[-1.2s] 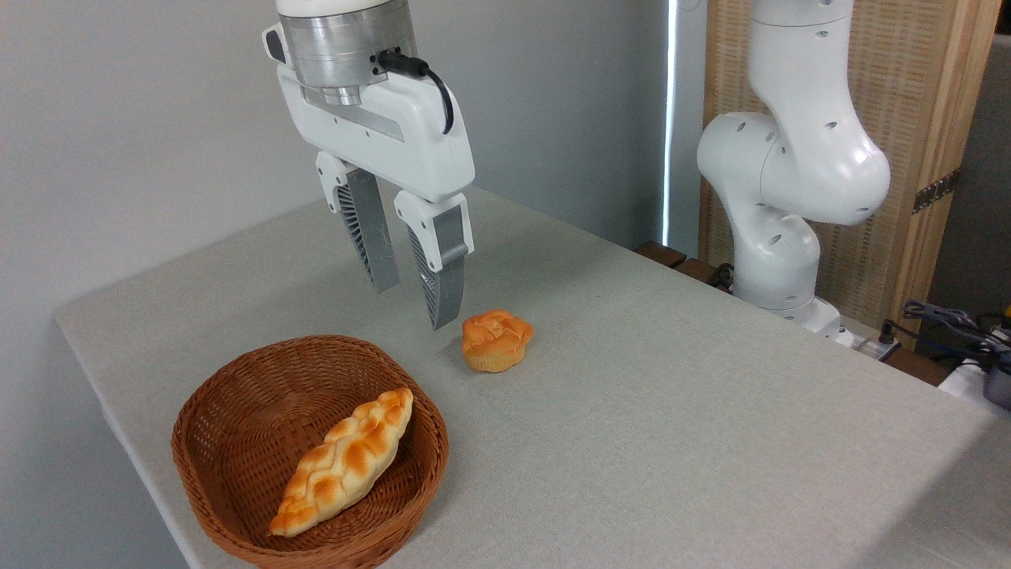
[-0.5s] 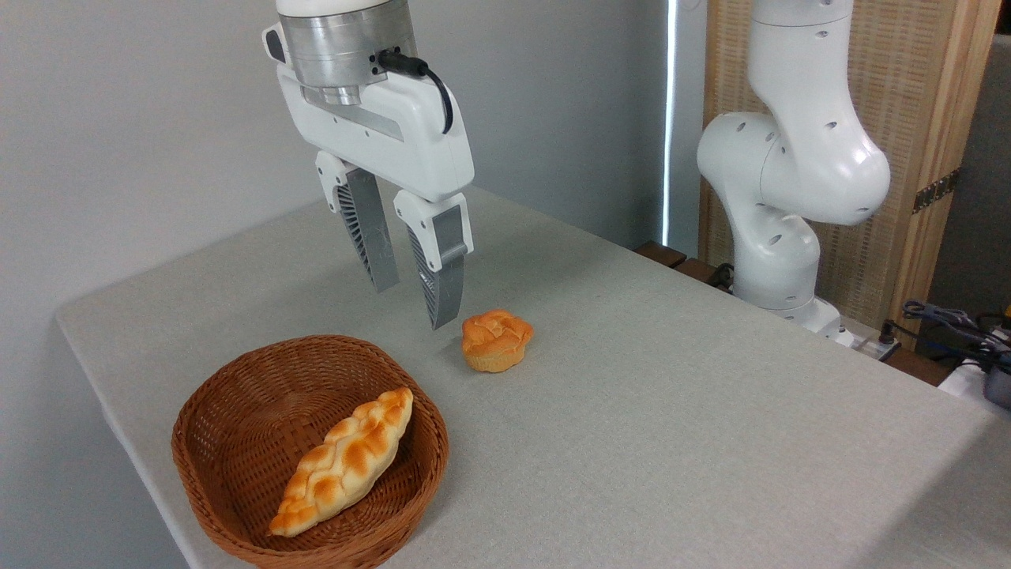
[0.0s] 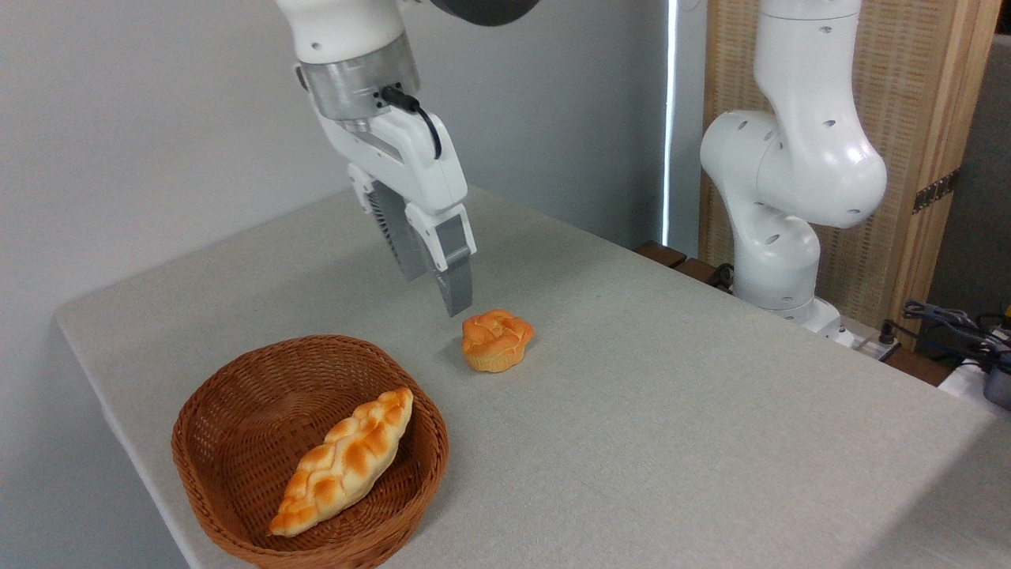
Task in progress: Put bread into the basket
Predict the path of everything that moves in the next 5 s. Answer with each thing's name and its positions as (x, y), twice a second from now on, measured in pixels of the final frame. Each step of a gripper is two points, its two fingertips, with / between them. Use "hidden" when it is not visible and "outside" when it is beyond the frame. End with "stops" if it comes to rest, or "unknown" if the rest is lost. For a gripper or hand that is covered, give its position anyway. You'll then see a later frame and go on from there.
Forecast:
small round muffin bread: (496, 340) (496, 340) (496, 340) (494, 341) (483, 338) (436, 323) (389, 308) (330, 320) (286, 355) (264, 381) (232, 411)
white gripper with grey fingers: (417, 277)/(461, 310) (446, 291)/(484, 325) (476, 305)/(506, 340) (479, 315)/(506, 348) (468, 319)/(493, 348) (421, 303)/(445, 329) (374, 288)/(398, 309) (317, 297)/(339, 319) (274, 328)/(294, 358) (272, 334)/(297, 369) (282, 322)/(317, 364)

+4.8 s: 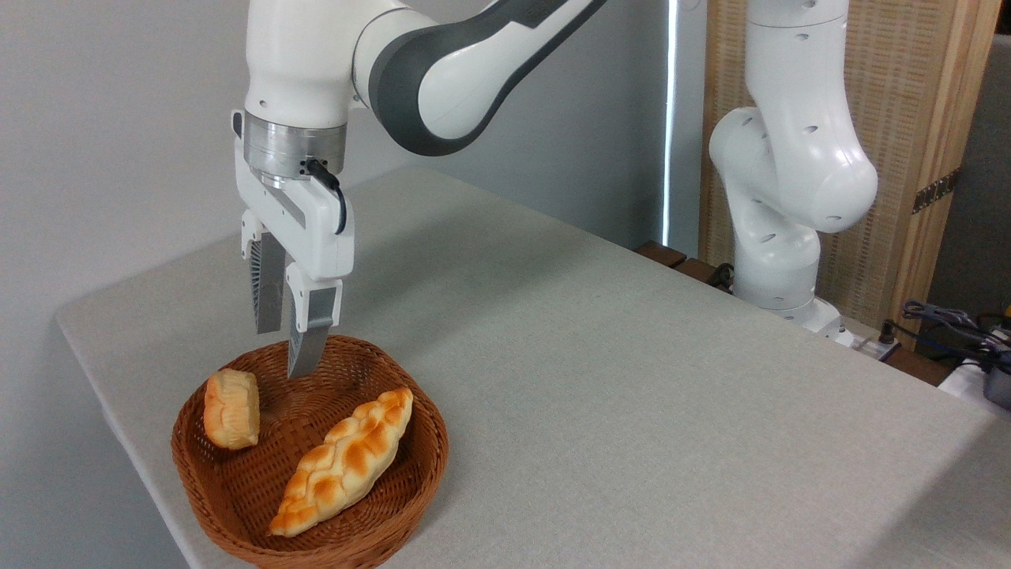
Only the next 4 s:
white gripper with grey fingers: (269, 332)/(302, 375) (302, 308)/(340, 348) (352, 281)/(404, 313) (370, 274)/(428, 305) (368, 271)/(427, 305) (368, 266)/(425, 303) (370, 266)/(424, 304) stops

